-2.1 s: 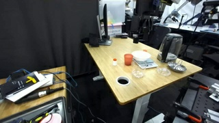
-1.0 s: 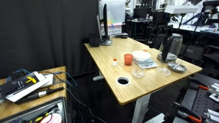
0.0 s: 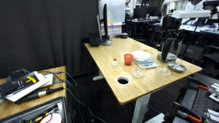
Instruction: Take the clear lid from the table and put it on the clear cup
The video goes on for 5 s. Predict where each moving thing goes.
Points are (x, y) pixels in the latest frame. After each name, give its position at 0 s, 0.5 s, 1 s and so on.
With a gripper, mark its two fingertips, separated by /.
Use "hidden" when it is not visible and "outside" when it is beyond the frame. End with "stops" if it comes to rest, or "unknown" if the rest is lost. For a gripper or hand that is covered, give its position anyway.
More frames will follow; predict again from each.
black two-finger gripper: (160, 51)/(175, 52) (161, 56)/(178, 56) (163, 58)/(181, 59) (162, 59)/(180, 60) (161, 61)/(178, 62) (160, 63)/(176, 64) (159, 64)/(175, 65) (159, 66)/(175, 67) (159, 68)/(174, 68) (158, 68)/(171, 69) (159, 69)/(169, 70)

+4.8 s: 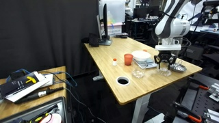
clear lid: (164, 71) (165, 72) (163, 71) (163, 70) (162, 64) (158, 56) (153, 53) (147, 56) (142, 58) (140, 60) (139, 62)
black two-finger gripper: (159, 69)/(169, 70) (160, 69)/(168, 70) (161, 69)/(167, 70) (161, 68)/(167, 69) (160, 62)/(165, 62) (155, 54)/(161, 54) (150, 51)/(156, 52) (145, 53)/(151, 53) (140, 56)/(145, 55) (138, 58)/(143, 57) (137, 60)/(143, 59)

